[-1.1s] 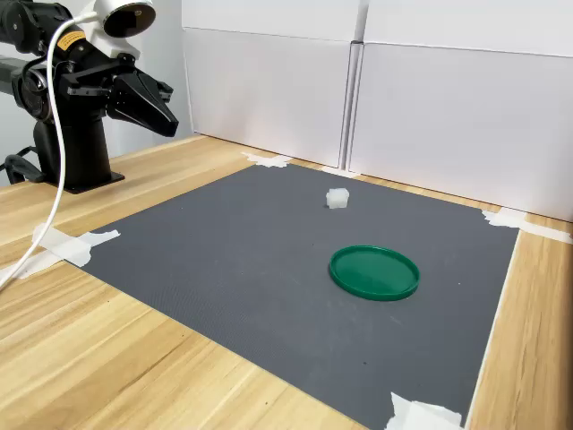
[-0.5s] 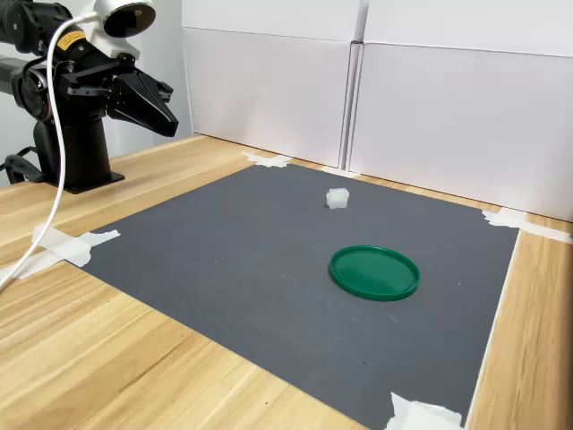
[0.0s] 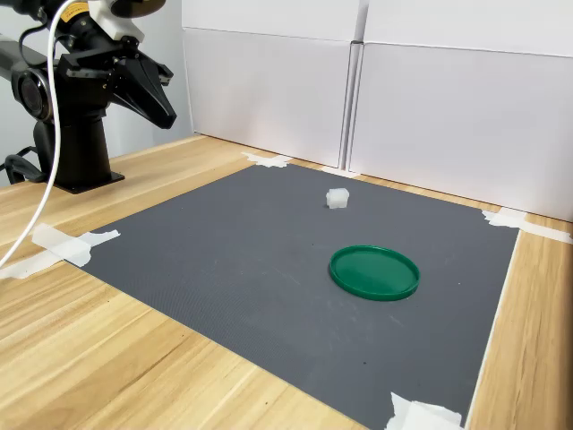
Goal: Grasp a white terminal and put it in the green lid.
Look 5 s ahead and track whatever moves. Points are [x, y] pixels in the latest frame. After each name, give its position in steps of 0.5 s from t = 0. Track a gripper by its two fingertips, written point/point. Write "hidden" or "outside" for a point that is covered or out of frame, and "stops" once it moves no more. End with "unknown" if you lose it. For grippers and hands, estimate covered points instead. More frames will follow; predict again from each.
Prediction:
white terminal: [338, 198] [338, 198] [338, 198] [338, 198] [338, 198] [338, 198] [338, 198] [338, 197] [337, 191] [331, 191] [351, 212]
black robot gripper: [167, 125]/[173, 119] [219, 121]/[225, 115] [271, 116]/[278, 112] [308, 120]/[308, 118] [325, 136]/[307, 133] [343, 158]/[311, 150] [347, 190]/[316, 177] [342, 207]/[316, 195] [332, 201]/[324, 196] [320, 205]/[322, 196] [339, 226]/[342, 216]

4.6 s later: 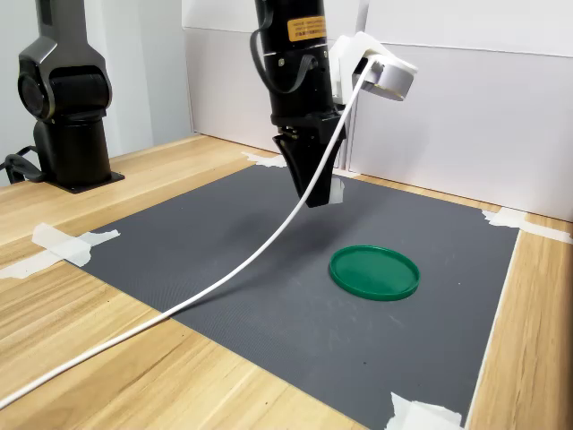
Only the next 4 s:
white terminal: [329, 191] [357, 217] [372, 237] [369, 249] [367, 258] stops
black robot gripper: [318, 205]/[321, 196] [344, 231]/[348, 221] [373, 236]/[370, 225] [406, 208]/[387, 199] [432, 186]/[401, 178] outside outside [181, 53]/[186, 44] [162, 99]/[167, 91]

